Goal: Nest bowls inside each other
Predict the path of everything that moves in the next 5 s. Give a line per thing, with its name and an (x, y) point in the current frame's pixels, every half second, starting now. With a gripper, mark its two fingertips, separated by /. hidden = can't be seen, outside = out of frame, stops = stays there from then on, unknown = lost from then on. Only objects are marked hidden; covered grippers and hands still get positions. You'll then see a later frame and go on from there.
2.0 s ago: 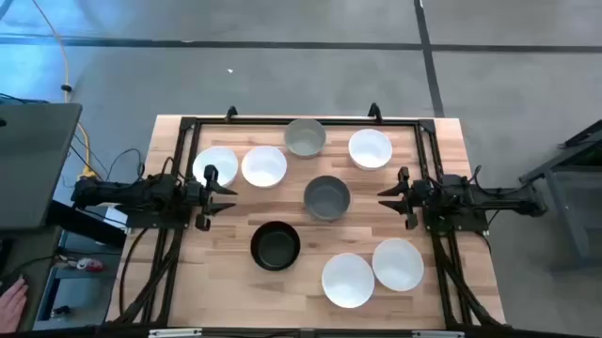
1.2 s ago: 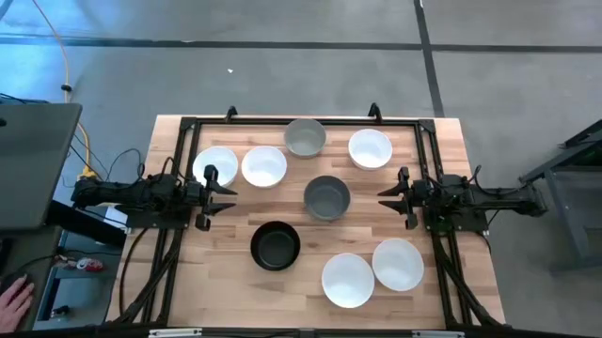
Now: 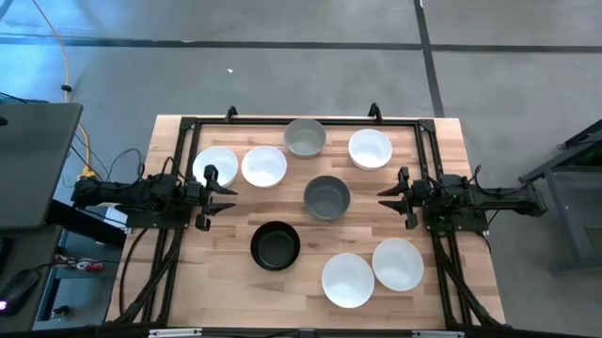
robot's left gripper: (237, 195)/(236, 204) (237, 195)/(236, 204) (237, 195)/(236, 204) (237, 195)/(236, 204) (237, 195)/(236, 204) (237, 195)/(236, 204) (237, 195)/(236, 204) (227, 184)/(225, 193) (226, 181)/(223, 189) (223, 178)/(220, 185) (224, 179)/(220, 186)
robot's right gripper: (378, 202)/(377, 195) (378, 202)/(377, 195) (378, 202)/(377, 196) (378, 202)/(377, 195) (378, 202)/(377, 196) (378, 202)/(377, 195) (378, 201)/(377, 196) (378, 201)/(377, 195) (378, 200)/(377, 196) (382, 189)/(380, 186) (386, 181)/(384, 178)

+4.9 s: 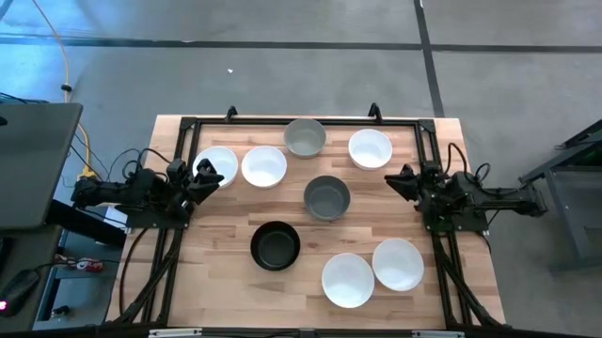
robot's left gripper: (223, 178)/(220, 185) (228, 178)/(225, 184) (221, 170)/(218, 178) (232, 173)/(229, 181) (239, 182)/(237, 191) (239, 181)/(237, 189) (240, 177)/(239, 185) stops
robot's right gripper: (386, 181)/(384, 178) (386, 186)/(384, 183) (400, 175)/(398, 170) (391, 166)/(391, 160) (382, 160)/(383, 155) (384, 147)/(388, 146) (405, 149)/(411, 150) (398, 150)/(404, 150) (391, 148)/(396, 148) (388, 151)/(393, 150) (384, 147)/(390, 147)

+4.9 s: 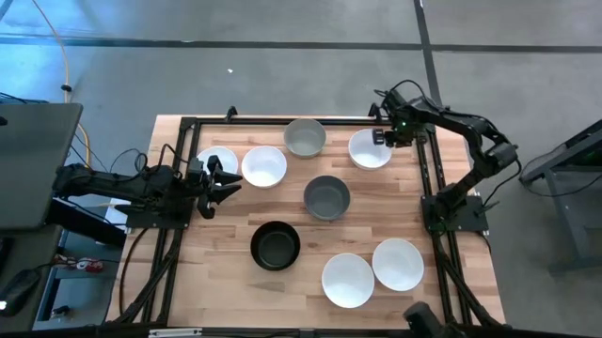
white bowl: (370, 149) (369, 149) (369, 149) (369, 149) (369, 149) (362, 150) (359, 153) (355, 155) (348, 161) (338, 171) (330, 180)
robot's right gripper: (388, 148)/(393, 148) (387, 145)/(392, 145) (387, 145)/(392, 145) (387, 147)/(390, 147) (387, 154)/(388, 154) (381, 151)/(381, 151) (379, 154)/(379, 154) (374, 160)/(374, 160) (364, 149)/(364, 149) (352, 164)/(352, 164) (348, 173)/(349, 173)

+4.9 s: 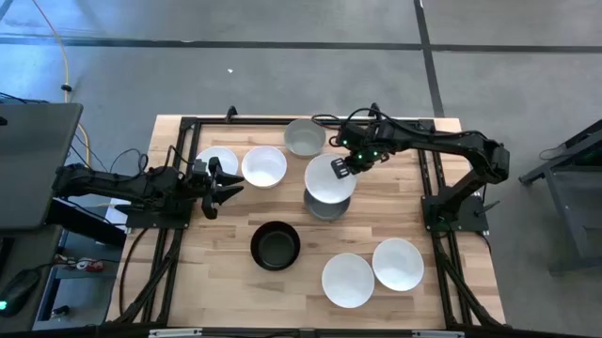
white bowl: (330, 178) (330, 187) (329, 194) (326, 194) stops
robot's right gripper: (349, 171)/(349, 171) (348, 179)/(348, 179) (348, 185)/(348, 185) (344, 184)/(344, 184) (342, 185)/(343, 184) (338, 186)/(344, 183) (320, 185)/(325, 182) (320, 194)/(323, 193) (311, 202)/(312, 201) (293, 190)/(293, 190) (287, 135)/(287, 134)

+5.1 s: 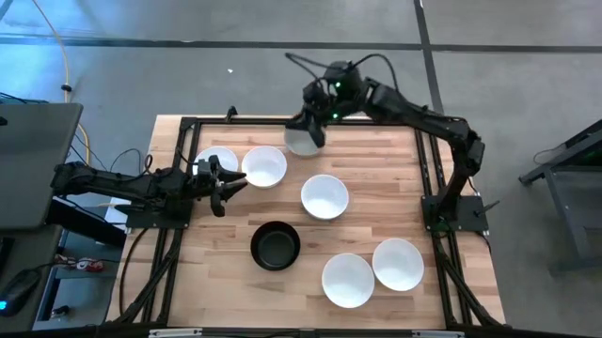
robot's right gripper: (286, 127)/(286, 126) (284, 110)/(284, 109) (290, 104)/(290, 103) (333, 106)/(334, 105) (331, 104)/(332, 104) (332, 99)/(333, 98) (330, 103)/(331, 102) (326, 98)/(326, 98) (325, 99)/(326, 99) (321, 104)/(322, 103) (329, 114)/(329, 113)

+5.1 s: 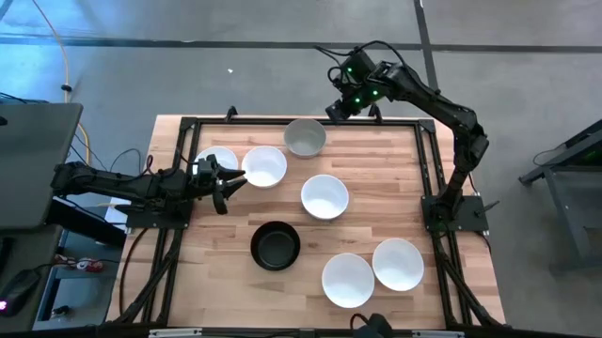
light gray bowl: (305, 138) (305, 138) (305, 138) (305, 138) (305, 138) (305, 138) (305, 138) (305, 138) (307, 144) (307, 136) (320, 136)
robot's right gripper: (332, 116)/(332, 116) (331, 118)/(332, 117) (327, 133)/(331, 129) (327, 129)/(332, 127) (323, 135)/(328, 133) (323, 134)/(328, 133) (322, 138)/(327, 137) (323, 140)/(326, 139) (325, 140)/(326, 140) (324, 130)/(324, 130) (339, 127)/(339, 127)

